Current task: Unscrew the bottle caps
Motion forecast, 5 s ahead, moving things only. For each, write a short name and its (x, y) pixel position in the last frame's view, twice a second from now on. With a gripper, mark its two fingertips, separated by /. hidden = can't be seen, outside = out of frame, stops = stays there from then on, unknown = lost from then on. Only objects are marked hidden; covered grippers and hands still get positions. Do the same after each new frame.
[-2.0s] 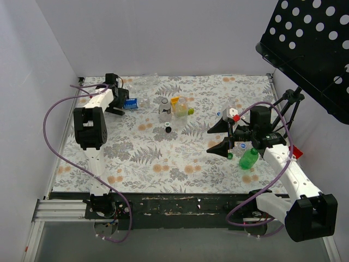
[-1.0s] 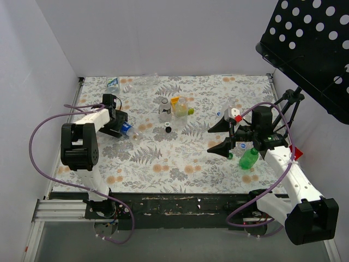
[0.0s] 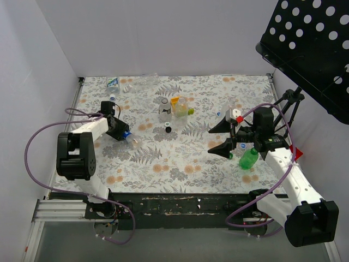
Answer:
clear bottle with blue label: (124, 133) (123, 129) (131, 123) (147, 129) (157, 138) (164, 146) (172, 153) stops
blue bottle cap: hidden (113, 106) (130, 97) (154, 106) (170, 119) (180, 129) (191, 137) (197, 140) (198, 143) (198, 146) (195, 144)
robot's left gripper: (124, 137)/(128, 131) (122, 130)/(128, 126) (129, 121)/(135, 121) (150, 128)/(154, 133) (162, 139)/(165, 145) (167, 146)/(169, 153) (175, 153)/(176, 159) (178, 154)/(180, 160) (177, 156)/(178, 162) (176, 162)/(177, 168) (173, 154)/(175, 161)
robot's right gripper: (208, 150)/(209, 132) (208, 150)/(209, 132) (210, 148)/(210, 129) (212, 145)/(214, 125) (213, 144)/(214, 124) (213, 146)/(213, 126) (203, 146)/(202, 131) (197, 144)/(197, 135) (197, 145)/(197, 141) (199, 153)/(196, 147) (202, 148)/(201, 131)

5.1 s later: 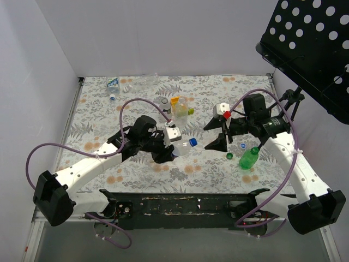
clear bottle with blue label: (173, 153) (166, 144) (169, 147) (172, 150) (173, 152) (174, 153) (174, 152) (173, 151) (173, 150) (174, 153) (176, 154)
blue bottle cap: (193, 142) (187, 134) (192, 139) (197, 143) (197, 145) (197, 145) (196, 144) (198, 143) (197, 142) (199, 145) (199, 145)
robot's left gripper: (171, 152)/(173, 159) (164, 142)/(167, 149) (169, 147)/(171, 155) (172, 147)/(174, 155) (173, 150)/(175, 157) (174, 157)/(175, 163) (173, 152)/(175, 158) (173, 150)/(175, 157) (174, 149)/(176, 155) (176, 152)/(177, 158) (178, 155)/(178, 161)
robot's right gripper: (204, 147)/(203, 129) (203, 144)/(204, 131) (196, 139)/(199, 134) (194, 142)/(195, 140) (195, 145)/(196, 142) (196, 151)/(194, 145) (196, 146)/(195, 133) (194, 144)/(197, 138) (195, 143)/(197, 140) (198, 147)/(198, 142) (200, 148)/(198, 141)

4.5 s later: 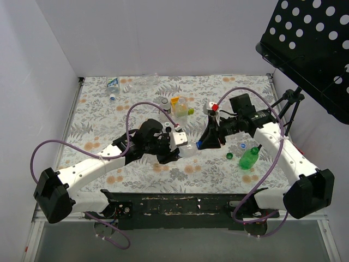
robot's left gripper: (176, 152)/(178, 159) (177, 155)/(178, 161) (177, 153)/(178, 159) (175, 152)/(177, 159) (173, 152)/(175, 158) (174, 153)/(176, 159) (176, 152)/(177, 158) (177, 154)/(178, 161) (179, 159)/(180, 165) (178, 157)/(178, 163) (175, 156)/(176, 162)
robot's right gripper: (199, 147)/(198, 142) (200, 148)/(198, 141) (200, 147)/(198, 140) (205, 151)/(203, 134) (208, 150)/(208, 134) (203, 148)/(204, 139) (198, 147)/(200, 143) (200, 149)/(200, 145) (203, 151)/(201, 145) (202, 151)/(200, 145) (202, 154)/(199, 137)

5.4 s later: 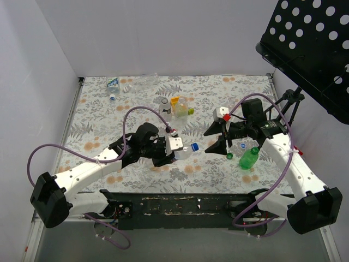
robot's left gripper: (172, 156)/(173, 162) (169, 152)/(171, 158) (170, 151)/(172, 157) (171, 151)/(173, 157) (173, 151)/(175, 157) (174, 151)/(176, 157) (174, 151)/(176, 157) (177, 159)/(177, 164) (176, 162)/(176, 168) (174, 155)/(174, 161) (174, 153)/(175, 159)
robot's right gripper: (204, 151)/(203, 135) (203, 148)/(203, 136) (200, 144)/(202, 140) (199, 143)/(202, 141) (197, 142)/(201, 141) (196, 144)/(200, 144) (197, 144)/(198, 144) (198, 150)/(196, 144) (199, 156)/(196, 149) (197, 151)/(195, 138) (198, 148)/(201, 145)

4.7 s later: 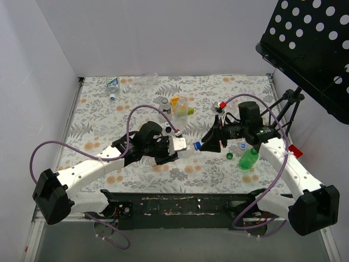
blue bottle cap: (197, 146) (198, 145) (198, 145) (198, 144) (197, 144) (196, 148) (195, 148) (194, 143) stops
robot's right gripper: (199, 148)/(201, 140) (197, 145)/(199, 142) (197, 144)/(198, 143) (197, 146)/(198, 145) (196, 145)/(195, 140) (197, 151)/(193, 146) (195, 152)/(191, 141) (197, 139)/(198, 129) (194, 141)/(199, 138) (192, 140)/(195, 138) (193, 141)/(193, 140)

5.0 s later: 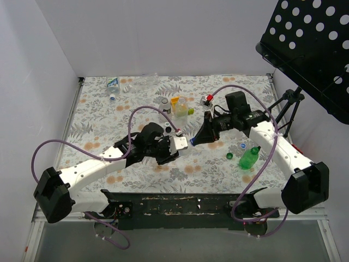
clear bottle with blue label: (171, 152) (170, 160) (172, 161) (172, 158) (171, 152) (170, 150) (171, 152) (172, 158) (169, 160) (163, 155) (150, 140)
blue bottle cap: (193, 141) (190, 146) (192, 149) (192, 146) (191, 141) (192, 140) (193, 142) (194, 149) (196, 146) (199, 130) hidden
robot's left gripper: (174, 153)/(175, 159) (171, 162)/(172, 168) (175, 162)/(175, 167) (173, 157)/(174, 163) (172, 151)/(173, 157) (173, 151)/(174, 157) (173, 150)/(174, 155) (174, 160)/(174, 165) (174, 164)/(173, 169) (169, 154)/(170, 160) (156, 135)/(160, 140)
robot's right gripper: (193, 142)/(193, 140) (190, 151)/(186, 146) (194, 154)/(190, 149) (195, 152)/(190, 138) (197, 140)/(201, 134) (191, 139)/(196, 136) (192, 138)/(192, 138) (194, 151)/(192, 147) (196, 154)/(193, 149) (199, 132)/(199, 127) (198, 134)/(201, 131)

